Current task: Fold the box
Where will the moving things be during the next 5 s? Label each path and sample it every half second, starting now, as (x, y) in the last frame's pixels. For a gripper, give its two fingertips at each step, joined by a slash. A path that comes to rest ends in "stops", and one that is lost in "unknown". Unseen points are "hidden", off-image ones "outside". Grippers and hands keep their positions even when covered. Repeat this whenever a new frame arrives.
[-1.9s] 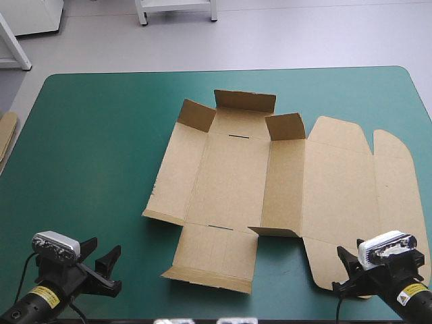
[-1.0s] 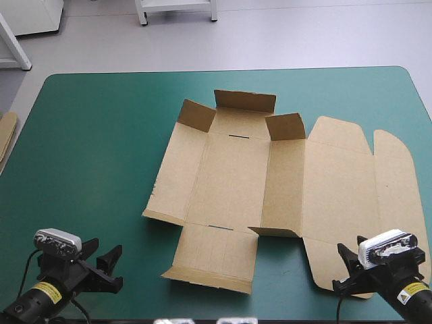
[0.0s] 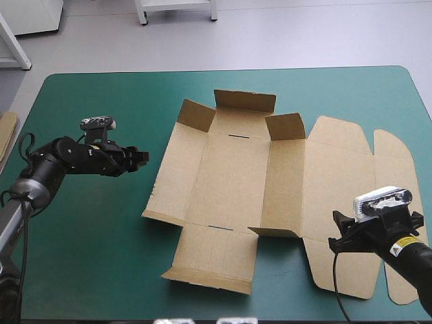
brown cardboard box: (288, 196) (288, 196) (288, 196) (288, 196) (276, 196) (236, 198) (211, 200) (209, 206) (212, 214) (214, 216) (216, 215)
left gripper: (143, 161)/(149, 156) (155, 175)/(159, 168) (172, 178)/(175, 173) (180, 177)/(184, 173) (174, 163)/(177, 159) (165, 124)/(167, 125) (181, 101)/(182, 105) (196, 110)/(196, 114) (199, 130)/(199, 134) (201, 136)/(201, 140) (200, 135)/(201, 140)
right gripper: (333, 211)/(357, 208) (333, 207)/(358, 204) (335, 203)/(360, 201) (335, 203)/(361, 201) (335, 203)/(361, 201) (335, 205)/(361, 203) (335, 205)/(361, 202) (342, 189)/(366, 186) (353, 164)/(375, 161) (349, 135)/(365, 133) (338, 98)/(346, 98)

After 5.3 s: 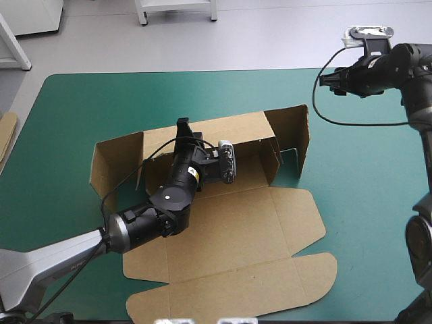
left gripper: (198, 136)/(199, 140) (205, 132)/(206, 136) (212, 132)/(213, 137) (213, 132)/(213, 137) (213, 131)/(214, 136) (213, 130)/(214, 135) (212, 130)/(213, 134) (212, 130)/(213, 134) (212, 129)/(212, 134) (211, 129)/(212, 134) (212, 128)/(214, 138)
right gripper: (335, 72)/(339, 73) (316, 80)/(319, 82) (301, 105)/(303, 108) (305, 128)/(307, 130) (299, 146)/(300, 149) (289, 160)/(291, 163) (285, 164)/(286, 168) (278, 169)/(280, 172) (267, 165)/(268, 169) (264, 159)/(270, 160) (266, 156)/(274, 154)

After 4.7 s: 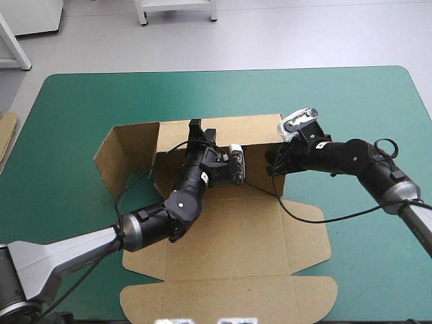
brown cardboard box: (217, 221) (219, 222) (220, 224) (225, 227) (231, 231) (242, 226) (255, 218) (265, 210) (262, 200) (260, 190) (259, 184)
left gripper: (211, 129)/(211, 134) (213, 127)/(217, 141) (216, 126)/(222, 148) (211, 109)/(223, 133) (202, 82)/(222, 105) (163, 92)/(180, 109) (116, 114)/(125, 123) (76, 133)/(79, 137) (78, 140)/(80, 143) stops
right gripper: (265, 155)/(273, 154) (266, 157)/(275, 154) (268, 159)/(277, 155) (269, 160)/(277, 155) (269, 160)/(277, 155) (280, 149)/(288, 146) (296, 135)/(302, 133) (306, 123)/(312, 121) (301, 114)/(307, 112) (300, 108)/(308, 107) (303, 114)/(312, 113)

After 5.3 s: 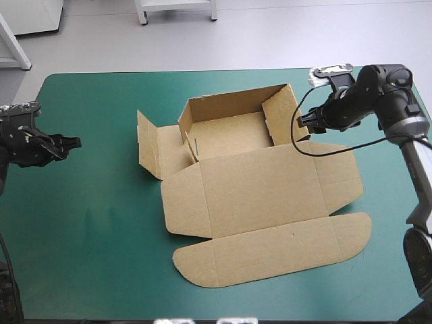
brown cardboard box: (260, 184) (260, 184) (260, 184) (262, 188) (263, 161) (253, 168) (283, 178) (273, 176) (267, 179) (264, 183) (258, 185)
left gripper: (78, 140)/(81, 144) (78, 140)/(81, 144) (78, 140)/(81, 144) (78, 140)/(81, 143) (100, 150)/(101, 153) (136, 134)/(137, 138) (182, 119)/(182, 122) (187, 117)/(188, 122) (194, 115)/(195, 119) (194, 126)/(195, 130) (190, 135)/(191, 138)
right gripper: (310, 129)/(317, 130) (298, 120)/(307, 121) (285, 124)/(300, 122) (291, 123)/(297, 122) (322, 82)/(326, 80) (313, 92)/(318, 89) (317, 101)/(321, 99) (304, 101)/(308, 99) (298, 107)/(302, 105) (293, 111)/(297, 109) (288, 115)/(292, 114)

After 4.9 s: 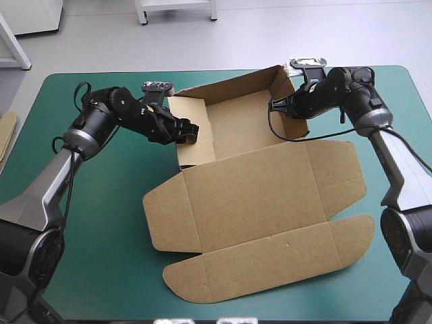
brown cardboard box: (262, 186) (246, 184) (239, 190) (231, 197) (224, 203) stops
left gripper: (193, 137)/(194, 140) (181, 129)/(184, 130) (177, 133)/(181, 134) (173, 138)/(179, 138) (169, 142)/(176, 142) (163, 139)/(174, 141) (157, 136)/(172, 140) (133, 142)/(155, 145) (91, 183)/(121, 191) (70, 213)/(104, 224) (67, 228)/(99, 238)
right gripper: (289, 114)/(293, 113) (286, 119)/(290, 117) (281, 127)/(286, 126) (276, 135)/(282, 134) (271, 143)/(277, 142) (272, 140)/(283, 138) (273, 136)/(289, 134) (275, 132)/(295, 130) (274, 130)/(293, 128) (269, 132)/(289, 130) (267, 136)/(284, 134)

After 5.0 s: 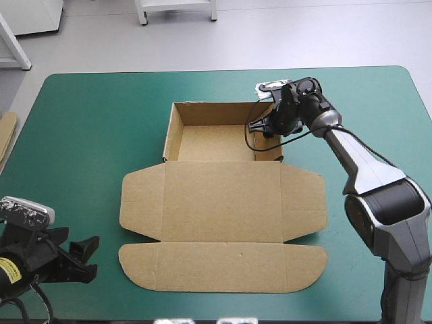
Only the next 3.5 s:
brown cardboard box: (223, 201) (250, 210) (324, 190) (373, 186) (390, 191) stops
left gripper: (67, 228)/(99, 238) (67, 228)/(99, 238) (67, 228)/(99, 238) (67, 228)/(99, 238) (68, 228)/(99, 238) (66, 228)/(98, 237) (60, 225)/(91, 234) (51, 219)/(84, 228)
right gripper: (266, 136)/(285, 134) (278, 133)/(284, 132) (357, 118)/(362, 116) (424, 124)/(428, 124) (431, 134)/(431, 135) (431, 129)/(431, 130) (431, 101)/(431, 103) (395, 139)/(409, 137)

